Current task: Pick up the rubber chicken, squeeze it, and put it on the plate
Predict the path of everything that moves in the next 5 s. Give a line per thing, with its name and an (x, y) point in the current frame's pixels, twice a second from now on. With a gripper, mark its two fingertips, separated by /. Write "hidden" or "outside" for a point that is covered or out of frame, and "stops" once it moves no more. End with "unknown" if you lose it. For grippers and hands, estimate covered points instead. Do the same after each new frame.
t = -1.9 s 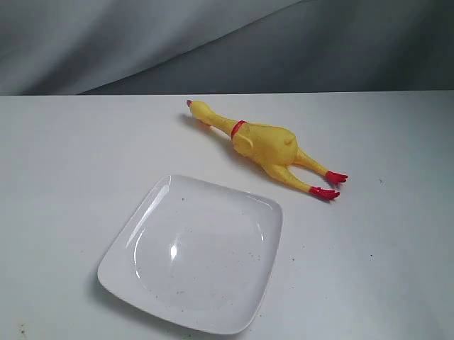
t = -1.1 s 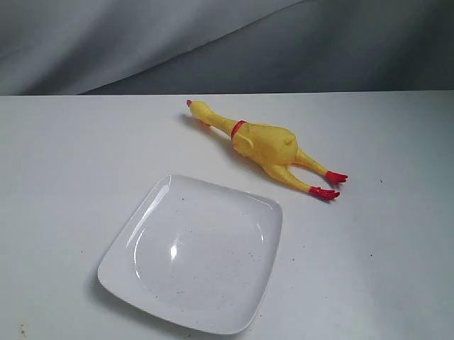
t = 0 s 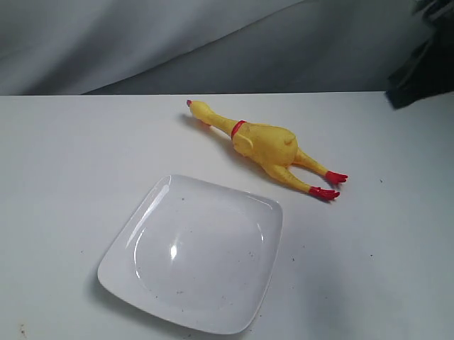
yellow rubber chicken: (265, 146) (265, 146) (271, 142) (297, 120) (295, 126) (264, 166) (248, 194) (251, 195) (252, 196) stops
robot's left gripper: outside outside outside outside outside outside outside outside outside (71, 143)/(92, 220) (208, 166)/(223, 235)
robot's right gripper: (396, 85)/(396, 85) (295, 180)/(313, 160) (287, 184)/(300, 168) (293, 147)/(299, 141) (331, 107)/(336, 100) (320, 136)/(323, 129) (296, 168)/(297, 159) stops

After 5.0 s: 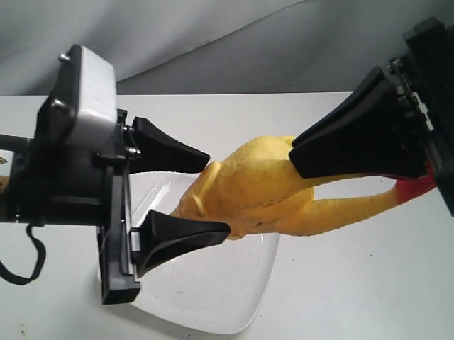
yellow rubber chicken: (255, 197) (257, 197) (248, 198) (242, 204) (254, 200) (243, 211) (243, 211) (243, 210) (246, 207) (253, 199) (250, 205)
robot's left gripper: (208, 166)/(223, 235) (225, 175)/(245, 237) (226, 168)/(242, 233) (230, 195)/(237, 230) (226, 171)/(247, 273) (229, 193)/(237, 227) (221, 166)/(247, 262) (228, 193)/(238, 228) (226, 177)/(243, 253) (223, 181)/(236, 222) (227, 192)/(235, 218)

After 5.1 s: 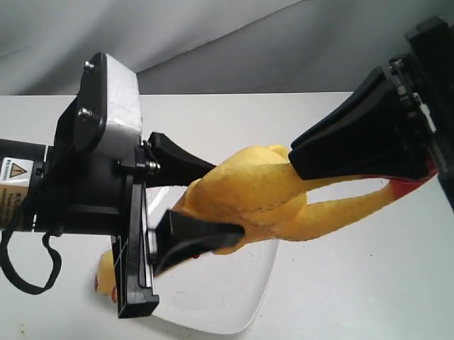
yellow rubber chicken: (250, 206) (234, 144) (238, 131) (231, 163) (225, 196) (220, 222) stops
white square plate: (194, 253) (194, 253) (194, 253) (186, 250) (178, 247) (171, 245) stops
robot's left gripper: (225, 181)/(239, 235) (159, 84)/(212, 166) outside/(90, 48) outside/(90, 46) stops
robot's right gripper: (293, 166)/(295, 159) (283, 118)/(286, 112) (263, 139)/(266, 132) (232, 236)/(235, 229) (236, 287)/(254, 242) (349, 100)/(400, 63) outside outside outside outside outside

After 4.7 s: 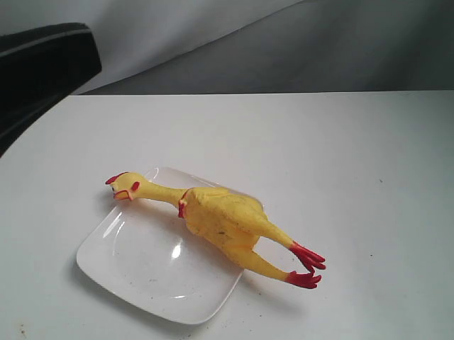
robot's left gripper: outside/(90, 47) outside/(90, 47) outside/(90, 47) outside/(90, 47) outside outside outside outside outside outside outside

